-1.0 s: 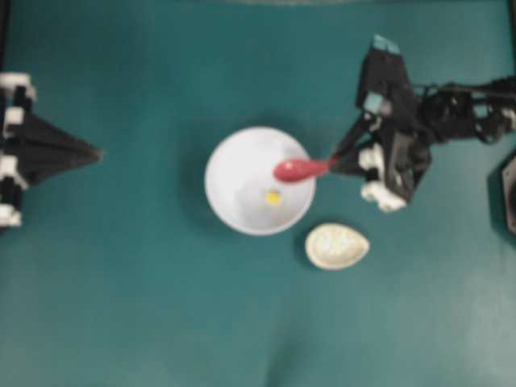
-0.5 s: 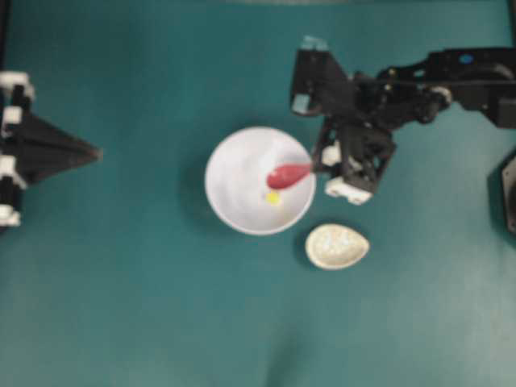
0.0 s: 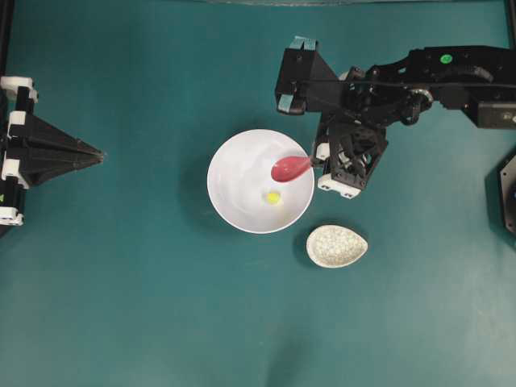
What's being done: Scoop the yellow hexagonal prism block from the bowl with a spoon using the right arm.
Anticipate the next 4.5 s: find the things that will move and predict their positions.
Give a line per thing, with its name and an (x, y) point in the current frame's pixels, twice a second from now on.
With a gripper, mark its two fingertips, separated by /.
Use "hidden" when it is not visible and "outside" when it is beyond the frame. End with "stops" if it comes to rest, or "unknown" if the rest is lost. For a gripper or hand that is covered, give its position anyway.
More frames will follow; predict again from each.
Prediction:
red spoon: (293, 168) (289, 185) (293, 190) (285, 191) (266, 184) (249, 181) (241, 173) (241, 162) (253, 147) (260, 138)
yellow hexagonal block: (273, 198) (272, 199) (265, 202) (257, 195) (237, 187) (230, 181) (223, 173) (226, 162) (243, 147) (254, 138)
robot's right gripper: (313, 172)/(318, 146) (305, 189)/(310, 164) (311, 194)/(315, 168) (303, 194)/(308, 169) (285, 190)/(290, 165) (267, 184)/(273, 159) (262, 182)/(268, 156) (263, 163)/(269, 135) (299, 155)/(303, 125) (299, 155)/(304, 125)

